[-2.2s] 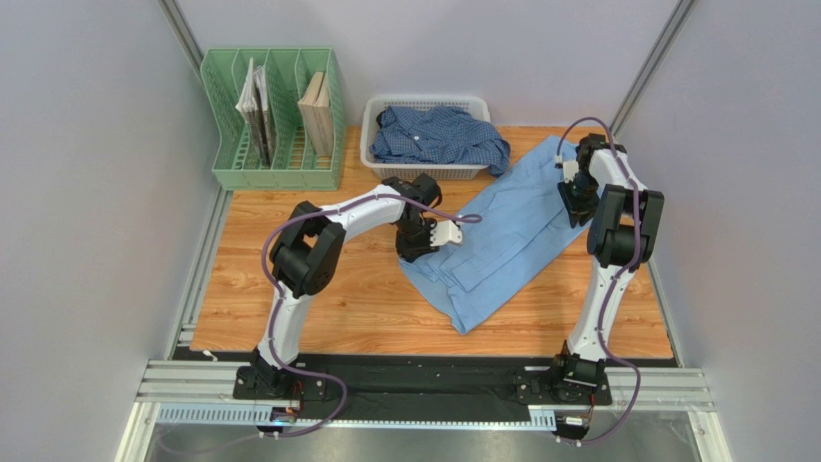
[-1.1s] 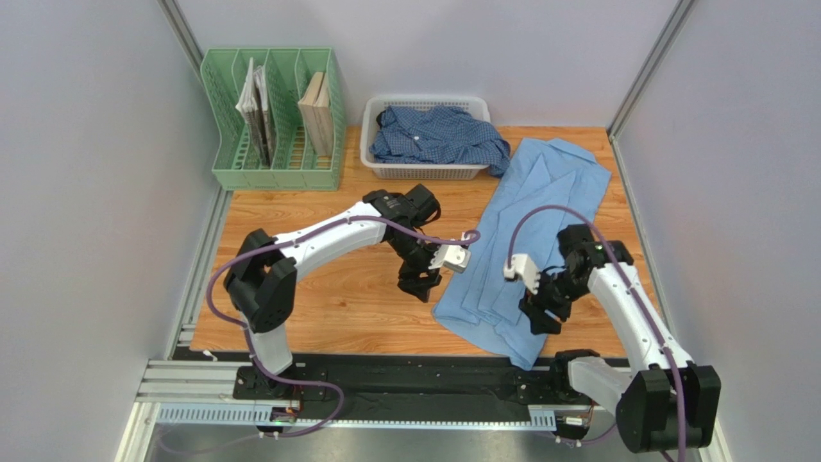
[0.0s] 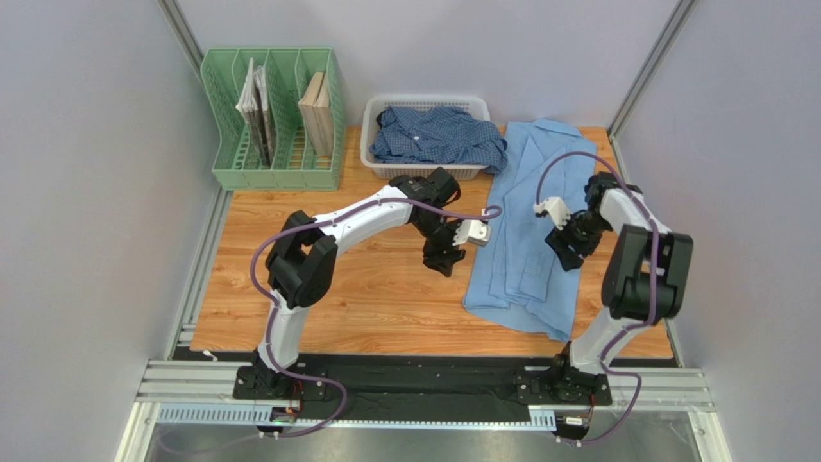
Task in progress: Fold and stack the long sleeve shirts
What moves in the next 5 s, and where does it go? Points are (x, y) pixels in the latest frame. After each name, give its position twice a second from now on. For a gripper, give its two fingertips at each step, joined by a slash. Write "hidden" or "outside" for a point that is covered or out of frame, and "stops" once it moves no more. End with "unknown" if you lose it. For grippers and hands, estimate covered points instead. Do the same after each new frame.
light blue long sleeve shirt: (535, 230) (539, 225) (539, 223) (538, 221) (537, 226) (534, 220) (531, 212) (531, 212) (531, 214) (520, 247) (482, 274)
robot's left gripper: (456, 260)/(451, 278) (483, 291)/(468, 316) (493, 291)/(477, 315) (484, 296)/(484, 296) (482, 302)/(482, 302) (501, 247)/(501, 247) (501, 205)/(500, 212) (473, 151)/(485, 182) (419, 181)/(436, 206) (371, 170)/(394, 187) (338, 184)/(363, 191)
robot's right gripper: (565, 270)/(576, 254) (555, 335)/(557, 304) (550, 327)/(551, 306) (553, 308)/(553, 308) (556, 319)/(556, 319) (566, 276)/(566, 276) (562, 236)/(562, 236) (559, 224)/(573, 211) (517, 205)/(532, 199) (508, 243)/(517, 242) (464, 278)/(473, 275)

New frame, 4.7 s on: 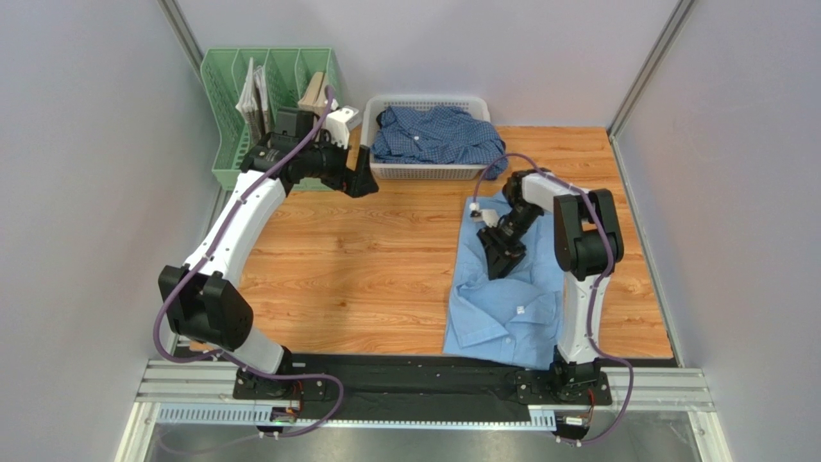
light blue long sleeve shirt: (508, 282) (456, 266) (442, 261) stops
robot's left gripper: (353, 175)/(378, 187) (328, 194)/(353, 198) (362, 242)/(373, 243) (372, 307)/(387, 297) (392, 316)/(409, 306) (403, 307)/(419, 297) (416, 286)/(428, 279) (409, 293)/(422, 285) (409, 287)/(421, 282) (417, 243)/(429, 244) (369, 261)/(382, 255)
robot's right gripper: (491, 279)/(499, 278) (430, 261)/(441, 258) (428, 222)/(440, 218) (469, 293)/(472, 292) (466, 294)/(466, 294) (466, 294)/(466, 294) (499, 266)/(501, 266) (473, 277)/(475, 277) (450, 259)/(452, 260) (448, 256)/(450, 256) (448, 246)/(449, 246)

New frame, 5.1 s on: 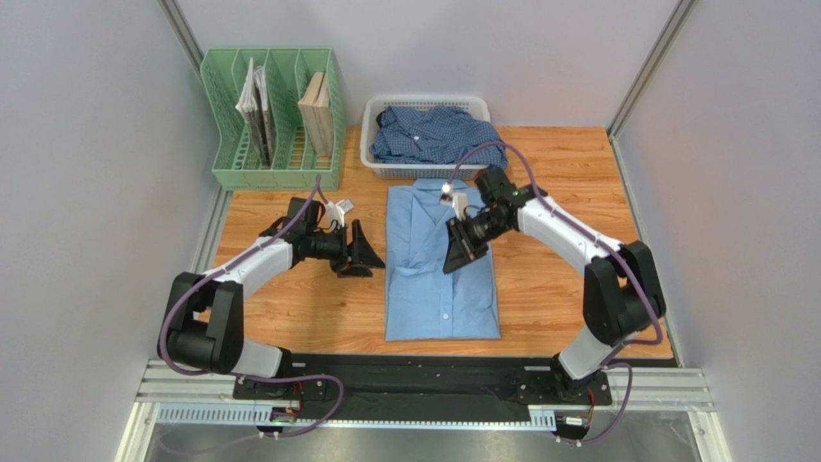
robot's left gripper: (372, 273)/(384, 265) (382, 272)/(389, 268) (385, 280)/(393, 278) (399, 271)/(402, 271) (394, 227)/(399, 226) (388, 277)/(399, 276) (402, 261)/(405, 260) (382, 241)/(392, 239) (402, 277)/(411, 275) (380, 275)/(391, 271) (398, 265)/(407, 262)
robot's right gripper: (444, 271)/(445, 271) (424, 315)/(424, 315) (416, 317)/(416, 317) (412, 316)/(412, 316) (412, 316)/(412, 316) (416, 316)/(415, 315) (413, 323)/(413, 323) (424, 285)/(426, 273) (452, 309)/(455, 307) (446, 295)/(450, 294) (447, 279)/(449, 279)

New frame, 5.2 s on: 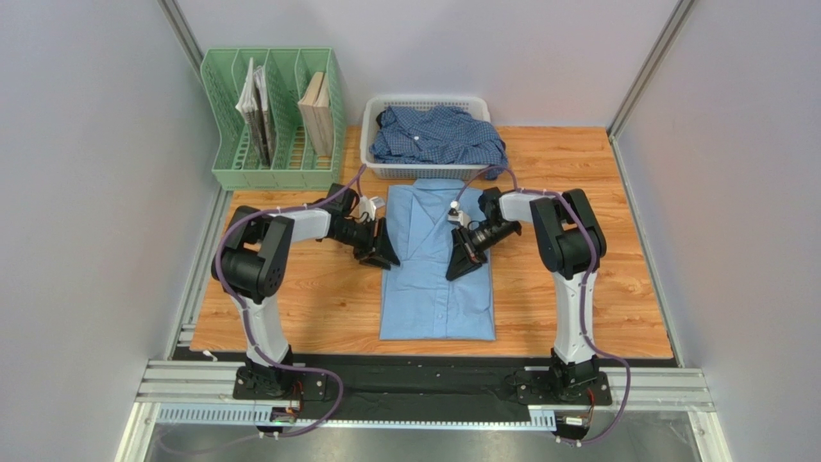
robot's left gripper: (392, 267)/(400, 264) (412, 288)/(415, 312) (423, 320)/(418, 346) (383, 225)/(400, 258) (375, 255)/(390, 270) (367, 245)/(384, 259) (366, 244)/(382, 259) (368, 247)/(384, 262) (392, 296)/(389, 338) (418, 332)/(410, 351) (429, 331)/(429, 333)
robot's right gripper: (447, 278)/(448, 278) (432, 278)/(433, 278) (430, 298)/(433, 300) (430, 335)/(439, 337) (418, 332)/(429, 338) (398, 341)/(413, 337) (409, 340)/(421, 333) (435, 351)/(452, 350) (426, 317)/(433, 315) (421, 316)/(424, 316) (422, 317)/(425, 318)

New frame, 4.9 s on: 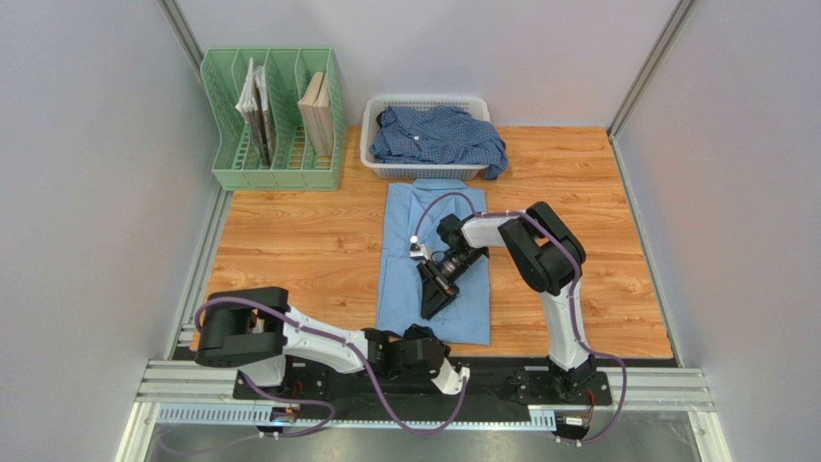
light blue long sleeve shirt: (435, 263) (433, 281) (427, 292) (429, 298) (430, 302) (432, 300) (431, 288) (425, 311) stops
robot's left gripper: (430, 329)/(428, 335) (426, 347)/(426, 347) (418, 357)/(418, 357) (422, 313)/(422, 313) (427, 308)/(427, 308) (432, 298)/(432, 298) (435, 279)/(432, 292) (425, 306)/(426, 319) (427, 295)/(427, 312) (420, 299)/(420, 315) (421, 297)/(421, 308)
robot's right gripper: (422, 317)/(425, 318) (420, 291)/(427, 292) (432, 307)/(436, 306) (438, 344)/(441, 343) (438, 327)/(443, 325) (442, 260)/(448, 259) (444, 266)/(452, 265) (445, 292)/(451, 290) (435, 258)/(439, 257) (433, 265)/(437, 265) (433, 267)/(437, 267)

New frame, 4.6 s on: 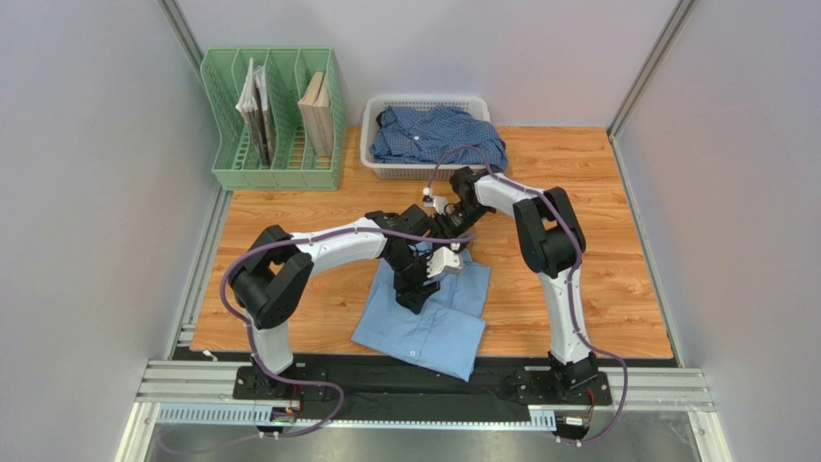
light blue long sleeve shirt: (425, 313) (425, 314) (426, 305) (426, 296) (425, 293) (425, 293) (425, 293) (431, 292) (442, 280) (441, 278) (436, 294)
robot's left gripper: (419, 295)/(419, 313) (420, 302)/(420, 307) (423, 285)/(423, 285) (424, 257)/(424, 257) (425, 246)/(426, 253) (396, 216)/(403, 231) (392, 228)/(401, 241) (394, 226)/(403, 237) (394, 245)/(401, 252) (393, 234)/(402, 243) (394, 268)/(394, 268)
robot's right gripper: (433, 266)/(437, 266) (433, 267)/(437, 267) (433, 268)/(437, 268) (434, 269)/(437, 269) (435, 262)/(443, 261) (465, 248)/(481, 245) (473, 274)/(481, 274) (487, 273)/(487, 273) (482, 253)/(482, 253) (476, 252)/(476, 252) (476, 277)/(476, 277)

